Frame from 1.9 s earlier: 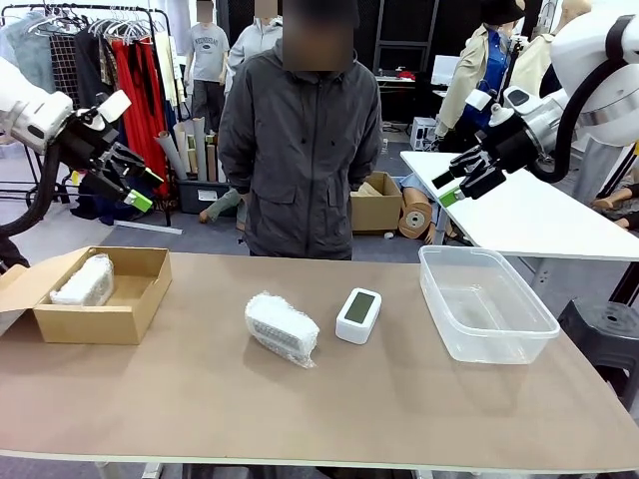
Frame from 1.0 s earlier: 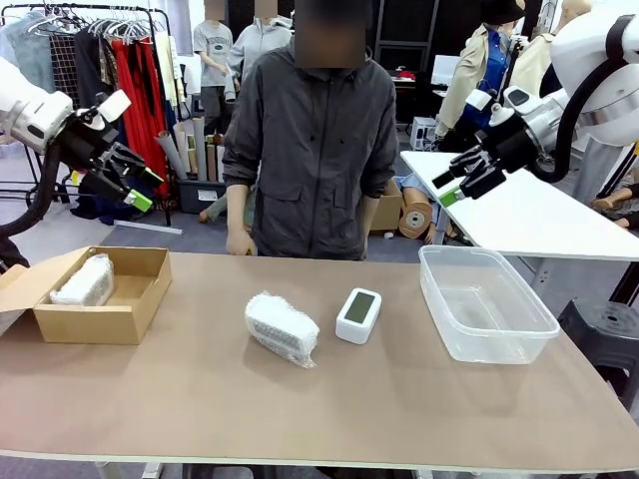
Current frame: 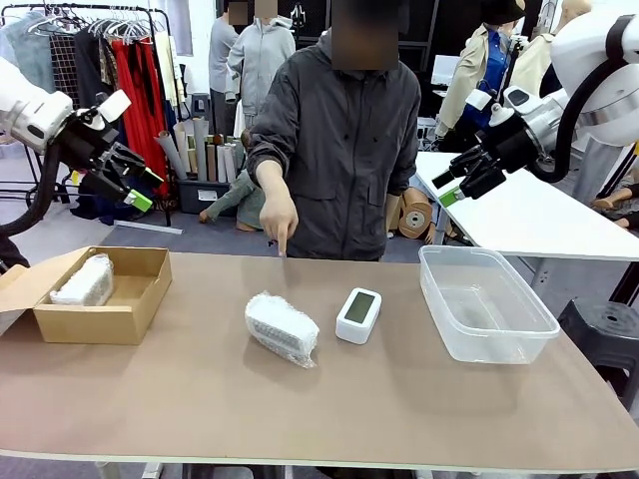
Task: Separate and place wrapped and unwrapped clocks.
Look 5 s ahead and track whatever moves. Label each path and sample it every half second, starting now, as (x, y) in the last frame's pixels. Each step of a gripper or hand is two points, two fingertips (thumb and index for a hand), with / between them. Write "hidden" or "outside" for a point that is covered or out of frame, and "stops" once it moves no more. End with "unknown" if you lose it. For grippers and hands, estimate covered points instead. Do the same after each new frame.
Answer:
hand on the left: (292, 236)/(282, 256) (288, 240)/(277, 259) (284, 244)/(272, 262) (282, 247)/(270, 264) (287, 246)/(274, 262) (291, 245)/(278, 260) (292, 245)/(279, 260) (294, 245)/(281, 260) stops
robot's left gripper: (148, 207)/(160, 185) (148, 207)/(160, 185) (148, 207)/(160, 185) (151, 209)/(166, 186) (163, 199)/(185, 171) (200, 239)/(222, 208) (219, 276)/(241, 242) (221, 275)/(243, 242) (232, 288)/(256, 255) (265, 303)/(292, 273) (277, 328)/(304, 300)

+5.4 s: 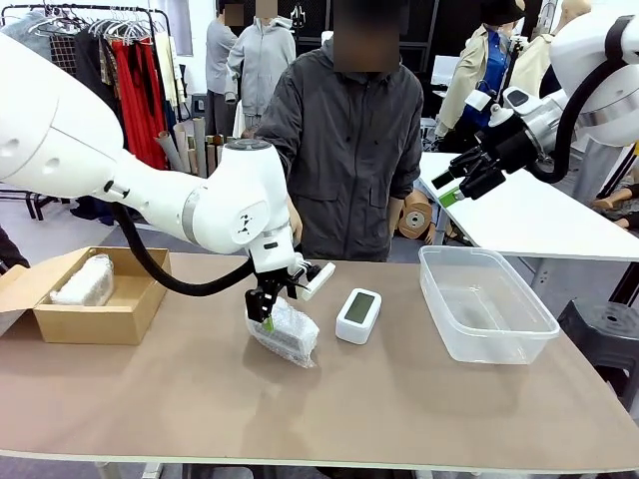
bubble-wrapped clock: (282, 328) (282, 329) (282, 329) (281, 326) (273, 303) (263, 263) (255, 223) (255, 208) stops
robot's left gripper: (271, 327)/(295, 298) (270, 332)/(295, 303) (268, 338)/(292, 310) (275, 335)/(290, 317) (267, 314)/(280, 299) (254, 268)/(270, 254) (244, 226)/(260, 215) (245, 206)/(260, 197) stops

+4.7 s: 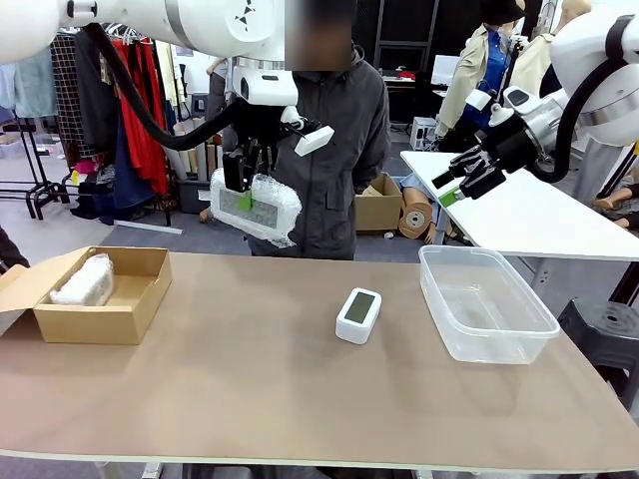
bubble-wrapped clock: (256, 208) (256, 208) (236, 203) (195, 193) (148, 199) (118, 216) (110, 221) (106, 228) (125, 243) (125, 247) (123, 253)
robot's left gripper: (246, 208)/(261, 198) (246, 208)/(261, 198) (236, 208)/(250, 199) (195, 192)/(198, 182) (151, 201)/(142, 195) (120, 224)/(103, 218) (115, 230)/(99, 221) (120, 230)/(100, 219) (149, 248)/(125, 241) (137, 242)/(113, 238) (137, 250)/(114, 245)

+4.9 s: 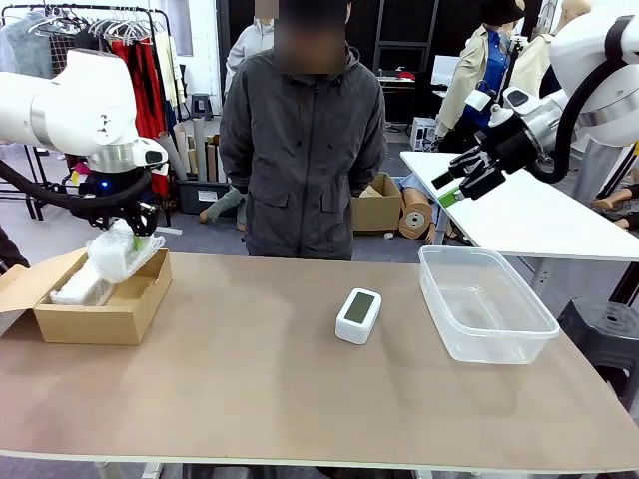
bubble-wrapped clock: (123, 252) (123, 254) (126, 262) (127, 274) (127, 282) stops
robot's left gripper: (136, 249)/(113, 244) (136, 248)/(113, 244) (138, 259)/(115, 256) (138, 267)/(115, 265) (144, 280)/(122, 277) (144, 291)/(122, 288) (144, 292)/(120, 289) (150, 276)/(108, 272) (149, 259)/(106, 255) stops

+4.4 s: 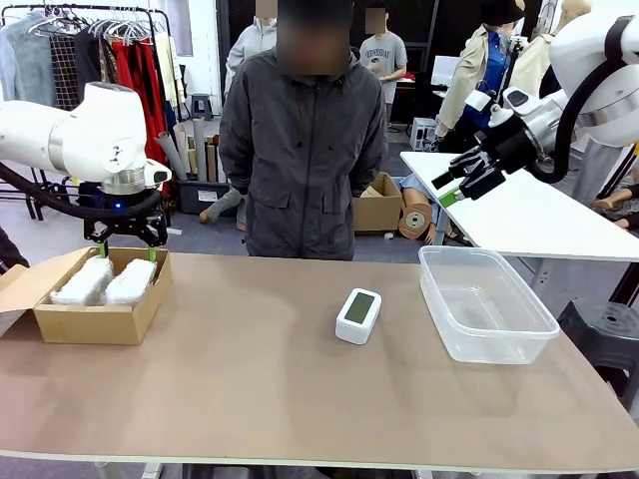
robot's left gripper: (150, 259)/(106, 256) (150, 259)/(106, 255) (157, 256)/(116, 251) (188, 234)/(157, 228) (198, 202)/(182, 198) (181, 213)/(182, 195) (180, 215)/(182, 196) (190, 223)/(200, 195) (200, 225)/(209, 202) (206, 221)/(214, 199) (205, 222)/(213, 200)

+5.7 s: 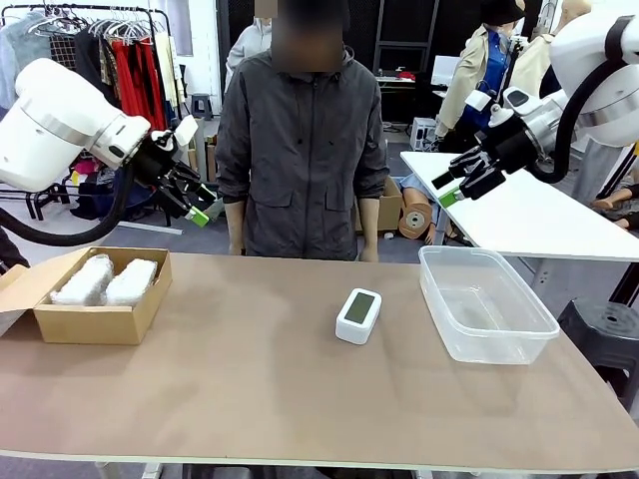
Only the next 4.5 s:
hand on the left: (243, 259)/(237, 269) (242, 259)/(236, 269) (241, 258)/(235, 268) (242, 256)/(236, 266) (244, 256)/(238, 266) (247, 256)/(241, 266) (254, 255)/(248, 265) (261, 255)/(254, 265) (266, 256)/(259, 266) (268, 256)/(262, 266)
hand on the right: (361, 266)/(368, 276) (398, 253)/(409, 261) (390, 236)/(403, 249) (352, 238)/(365, 258) (350, 240)/(364, 263) (355, 239)/(369, 262) (360, 237)/(373, 257) stops
robot's right gripper: (435, 186)/(442, 201) (435, 186)/(442, 201) (435, 186)/(442, 201) (435, 186)/(442, 201) (435, 186)/(442, 201) (435, 186)/(442, 201) (435, 186)/(442, 201) (435, 186)/(442, 201) (427, 184)/(426, 196) (415, 190)/(405, 197)

